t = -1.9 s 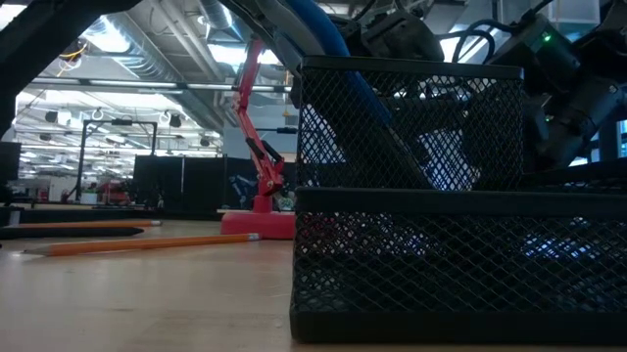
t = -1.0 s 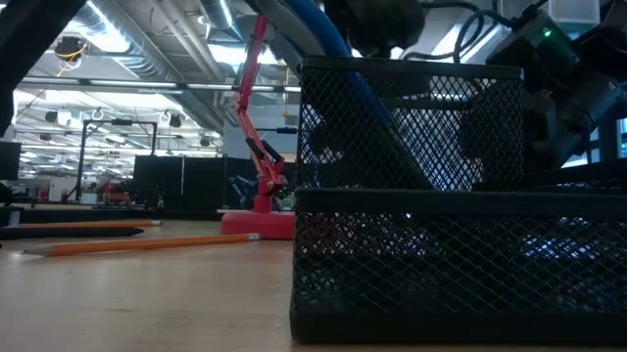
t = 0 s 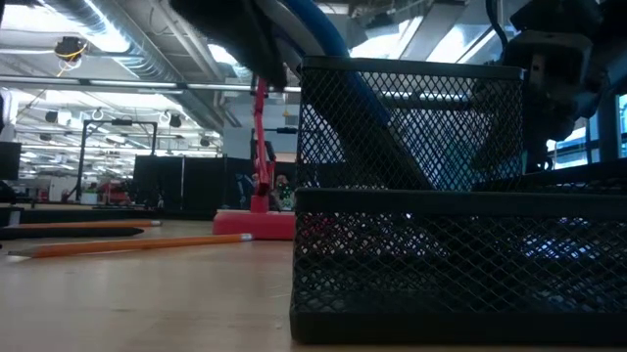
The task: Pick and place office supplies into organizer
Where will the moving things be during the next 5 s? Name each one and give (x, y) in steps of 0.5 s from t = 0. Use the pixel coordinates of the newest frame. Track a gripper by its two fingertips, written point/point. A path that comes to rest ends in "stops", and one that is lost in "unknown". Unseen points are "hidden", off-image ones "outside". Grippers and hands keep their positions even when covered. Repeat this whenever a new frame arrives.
teal sticky note pad: (458, 161) (460, 161) (469, 144) (523, 76) (582, 18) (578, 75) (587, 111) (591, 139) (589, 158) (590, 184) (591, 198)
robot's left gripper: (283, 81)/(268, 67) (110, 17)/outside outside (158, 9)/(152, 5) (169, 76)/(166, 73) stops
robot's right gripper: (475, 170)/(475, 172) (476, 172)/(476, 173) (477, 171)/(477, 172) (479, 36)/(478, 38) outside (617, 36)/(614, 40) outside outside outside outside outside

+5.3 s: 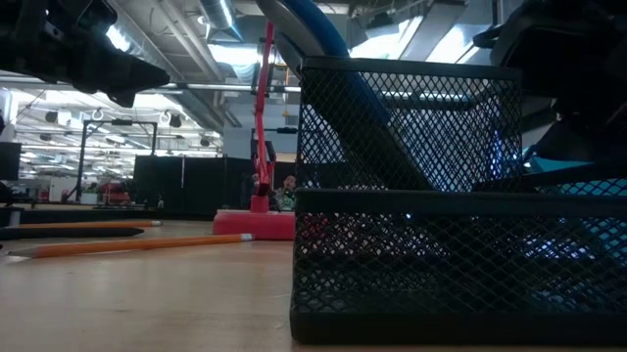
teal sticky note pad: (591, 202) (592, 211) (590, 226) (583, 252) stops
black binder clip: hidden hidden hidden hidden hidden hidden hidden hidden hidden (423, 110) (514, 8)
robot's left gripper: (169, 78)/(166, 75) (169, 78)/(166, 75) (166, 88)/(163, 85) (166, 88)/(163, 85) (166, 88)/(163, 85) (161, 109)/(157, 106) (160, 111)/(157, 109) (161, 112)/(158, 110) (161, 112)/(158, 110) (161, 112)/(158, 110) (165, 111)/(163, 109)
robot's right gripper: outside/(625, 225) outside outside/(588, 214) (579, 131)/(540, 151) (432, 87)/(422, 83) (378, 186)/(376, 179) (368, 219)/(368, 210) (369, 227)/(370, 220) (367, 222)/(367, 221) (372, 138)/(372, 138) outside

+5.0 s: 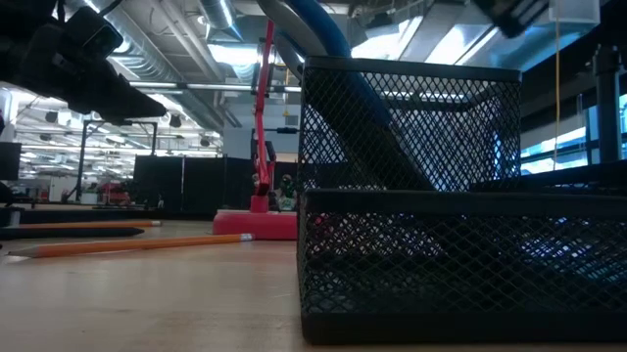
black binder clip: (514, 8) (587, 11) (556, 59) (514, 153) (514, 272) stops
robot's left gripper: (165, 111)/(163, 109) (167, 107)/(165, 105) (166, 108)/(164, 106) (166, 108)/(164, 106) (166, 109)/(164, 107) (166, 109)/(164, 107) (166, 109)/(164, 106) (166, 108)/(164, 105) (170, 89)/(165, 82) (200, 56)/(192, 44) (202, 86)/(193, 81)
robot's right gripper: outside outside (555, 36)/(555, 36) (493, 131)/(493, 131) (496, 163)/(488, 163) (502, 162)/(490, 162) outside outside/(509, 6) (483, 79)/(467, 89) (471, 123)/(461, 130) (467, 96)/(453, 109)

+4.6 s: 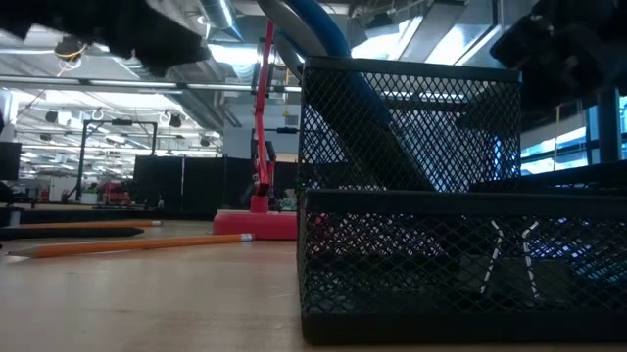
robot's left gripper: (210, 52)/(202, 40) (179, 93)/(169, 86) (20, 153)/outside outside outside outside outside outside outside outside outside
robot's right gripper: (469, 114)/(457, 124) (471, 100)/(456, 112) (479, 118)/(462, 126) (479, 118)/(462, 126) (479, 118)/(462, 126) (479, 120)/(463, 127) (479, 120)/(463, 127) (479, 120)/(463, 128) (479, 120)/(463, 128) (483, 127)/(466, 134) (483, 128)/(466, 135)

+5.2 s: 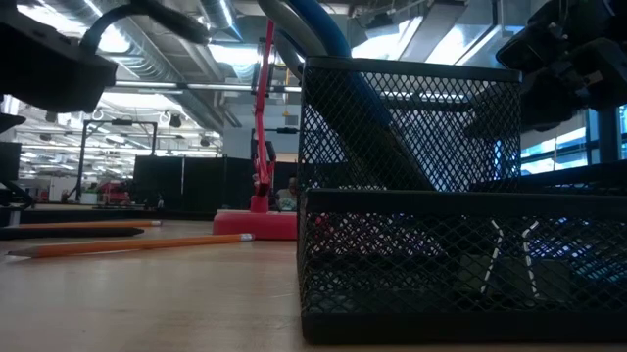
black mesh organizer: (464, 211) (464, 211) (464, 211) (464, 211) (464, 211) (464, 211) (457, 211) (447, 211) stops
black binder clip: (514, 272) (514, 272) (514, 272) (514, 272) (514, 272) (514, 272) (508, 273) (501, 274) stops
black binder clip: hidden hidden hidden hidden (345, 41) (368, 145) (370, 215) (364, 270) stops
robot's left gripper: outside outside outside (114, 1)/(114, 0) outside (347, 152)/(348, 152) (357, 187)/(360, 185) (347, 159)/(355, 149) (160, 93)/(147, 70) (8, 162)/outside outside
robot's right gripper: (483, 128)/(466, 135) (483, 128)/(466, 135) (483, 128)/(466, 135) (485, 132)/(468, 139) (486, 133)/(469, 139) (489, 138)/(471, 144) (489, 138)/(472, 145) (489, 139)/(472, 145) (488, 138)/(471, 144) (484, 133)/(467, 140) (484, 133)/(467, 138)

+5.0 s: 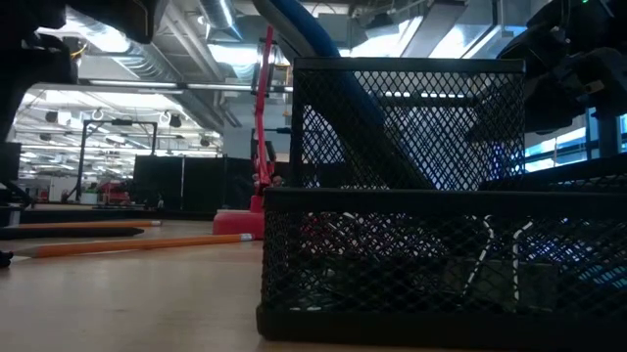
teal sticky note pad: (594, 254) (594, 254) (594, 254) (594, 254) (594, 254) (594, 254) (594, 254) (594, 254) (594, 254) (591, 248) (588, 241)
black binder clip: (501, 274) (501, 274) (501, 274) (501, 274) (501, 274) (501, 274) (501, 274) (501, 274) (501, 274) (500, 268) (499, 261)
black binder clip: (364, 270) (364, 270) (364, 270) (364, 270) (364, 270) (364, 270) (364, 270) (364, 270) (364, 270) (363, 263) (362, 257)
black binder clip: (2, 258) (2, 258) (2, 258) (2, 258) (2, 258) (2, 258) (4, 229) (7, 192) (10, 154) (138, 143) (266, 131)
robot's left gripper: outside (27, 188)/(15, 183) outside outside outside outside outside outside outside outside outside
robot's right gripper: (484, 133)/(467, 138) (484, 133)/(467, 139) (481, 128)/(464, 134) (476, 117)/(460, 124) (475, 115)/(459, 122) (475, 115)/(459, 122) (475, 115)/(459, 122) (477, 120)/(461, 126) stops

